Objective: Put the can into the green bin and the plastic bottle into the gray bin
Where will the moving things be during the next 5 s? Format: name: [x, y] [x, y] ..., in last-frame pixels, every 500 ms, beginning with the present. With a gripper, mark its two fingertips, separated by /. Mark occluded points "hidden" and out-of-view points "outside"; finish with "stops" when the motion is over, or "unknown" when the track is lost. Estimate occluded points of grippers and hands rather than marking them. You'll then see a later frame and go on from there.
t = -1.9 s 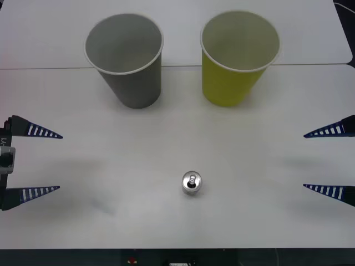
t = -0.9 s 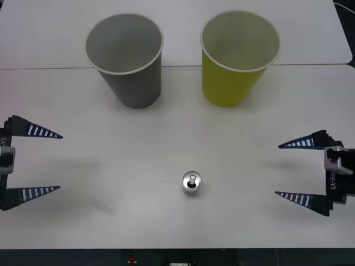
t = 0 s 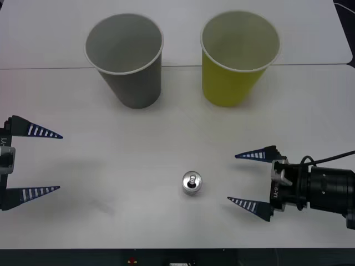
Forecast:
aluminum drink can: [192, 183] [192, 183] [192, 183] [192, 183] [192, 182] [192, 180] [200, 176] [218, 165] [241, 152] [263, 138] [289, 106]
right gripper: [235, 156]/[227, 197] [216, 157]/[207, 196] [201, 159]/[191, 197] [191, 160]/[182, 198] [188, 165]/[182, 193] [186, 169]/[183, 187] [193, 163]/[190, 182] [210, 152]/[207, 169] [231, 139]/[227, 154] [251, 126]/[248, 138] [272, 97]/[272, 108]

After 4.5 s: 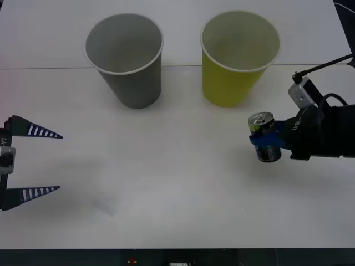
aluminum drink can: [265, 137] [291, 104] [307, 69] [290, 36] [267, 23] [246, 49] [229, 72] [225, 71] stops
right gripper: [252, 125]/[250, 137] [274, 95]/[273, 106] [286, 63]/[287, 74] [270, 32]/[271, 42] [249, 18]/[250, 28] [245, 10]/[238, 29] [251, 1]/[233, 31] [259, 5]/[240, 38] [268, 21]/[254, 58] [275, 46]/[270, 88] [283, 76]/[283, 123]

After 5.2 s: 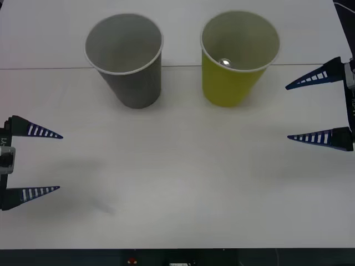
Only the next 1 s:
right gripper: [286, 88]/[287, 137] [293, 125]/[296, 176] [301, 136]/[301, 187]

